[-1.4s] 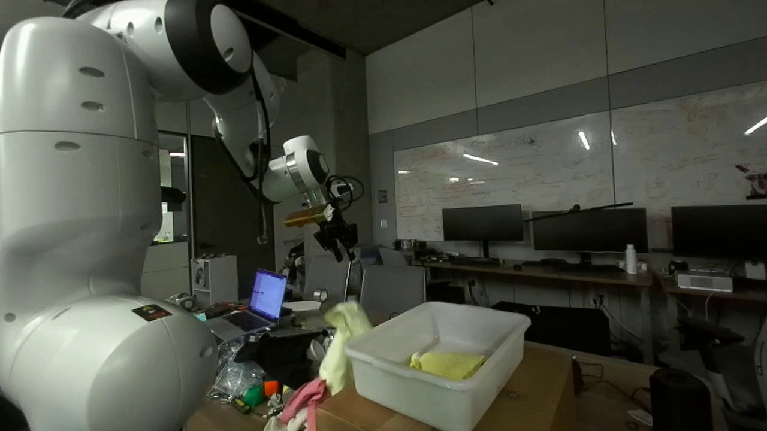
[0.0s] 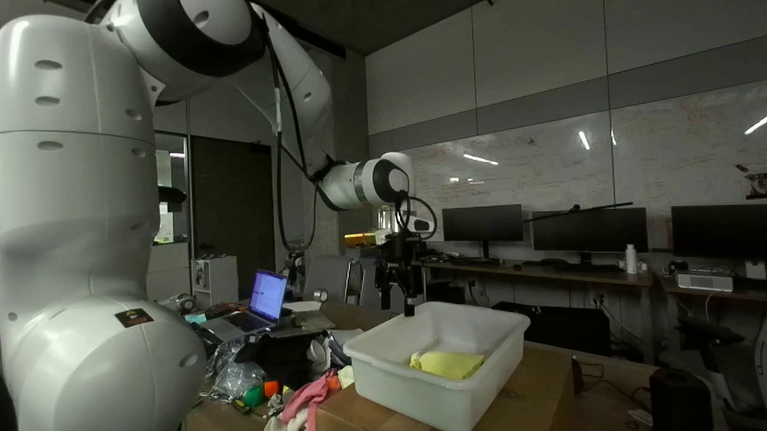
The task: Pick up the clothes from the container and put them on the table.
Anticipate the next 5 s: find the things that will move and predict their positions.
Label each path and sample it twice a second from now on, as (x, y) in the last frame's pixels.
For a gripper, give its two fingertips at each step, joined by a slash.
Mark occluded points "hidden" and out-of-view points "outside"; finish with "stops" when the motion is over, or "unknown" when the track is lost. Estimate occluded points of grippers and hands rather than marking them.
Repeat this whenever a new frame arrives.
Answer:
bright yellow cloth: (448, 366) (448, 366) (448, 366) (448, 366) (448, 366) (450, 365) (454, 365) (454, 365) (458, 361) (467, 338) (460, 296)
gripper: (410, 314)/(387, 309) (427, 340)/(408, 323) (431, 353)/(415, 332) (434, 361)/(418, 339) (434, 371)/(417, 348) (437, 388)/(419, 368) (444, 391)/(426, 375) (445, 388)/(438, 382) (451, 380)/(449, 378) (473, 319)/(470, 317) (460, 242)/(458, 241)

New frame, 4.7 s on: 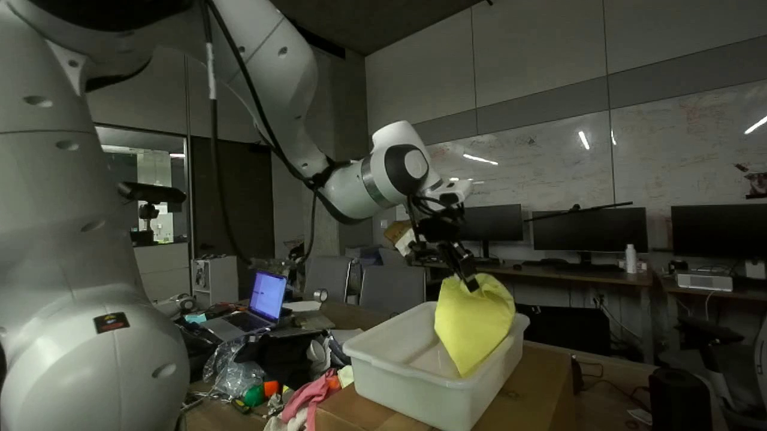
bright yellow cloth: (473, 321) (454, 283) (421, 274) (370, 286) (324, 299) (342, 299) (336, 337) (328, 377) stops
gripper: (474, 291)/(472, 289) (451, 227)/(448, 225) (413, 222)/(411, 221) (355, 244)/(352, 243) (324, 250)/(320, 250) (326, 251)/(322, 251) (334, 253)/(328, 253) (360, 253)/(340, 254) (375, 270)/(347, 274) (375, 281)/(341, 284) (381, 279)/(346, 279)

